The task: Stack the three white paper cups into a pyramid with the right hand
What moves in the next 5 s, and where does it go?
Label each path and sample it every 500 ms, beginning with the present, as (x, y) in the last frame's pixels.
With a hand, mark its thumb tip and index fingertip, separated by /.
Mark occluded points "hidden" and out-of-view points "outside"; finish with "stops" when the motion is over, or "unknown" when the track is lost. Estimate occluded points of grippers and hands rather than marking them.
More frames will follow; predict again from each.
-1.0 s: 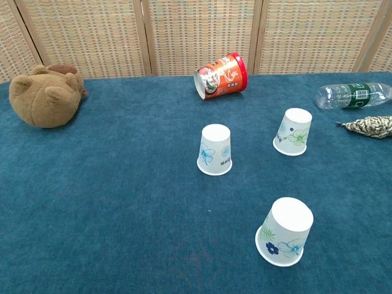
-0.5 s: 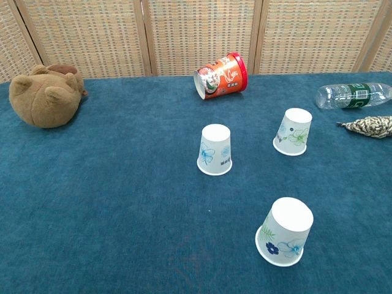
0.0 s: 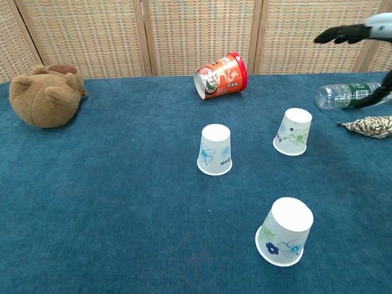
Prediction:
white paper cup with green flower: (293, 132) (293, 132) (292, 134) (279, 139) (262, 141) (256, 145) (252, 146) stops
white paper cup with blue flowers and green leaf: (285, 232) (285, 232) (285, 232) (285, 232) (285, 232) (285, 232) (285, 232) (285, 232) (285, 232) (284, 230) (280, 207)
five-fingered robot hand: (355, 106)/(315, 41) (307, 132)/(281, 97) (300, 134)/(287, 111) (289, 138)/(274, 113) (271, 141)/(256, 116) (263, 145)/(249, 121) (261, 153)/(236, 123) (273, 149)/(230, 94) (306, 212)/(240, 158) (313, 241)/(253, 198) (296, 214)/(266, 184)

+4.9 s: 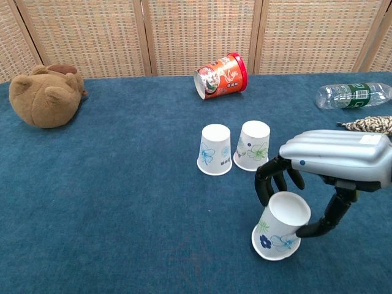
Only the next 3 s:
white paper cup with blue flowers and green leaf: (281, 226) (277, 133) (259, 105) (247, 108) (243, 111) stops
five-fingered robot hand: (297, 234)/(265, 204) (289, 133)/(267, 106) (265, 103)/(249, 79) (249, 106)/(235, 83) (244, 110)/(230, 87) (248, 110)/(226, 82) (252, 102)/(216, 55)

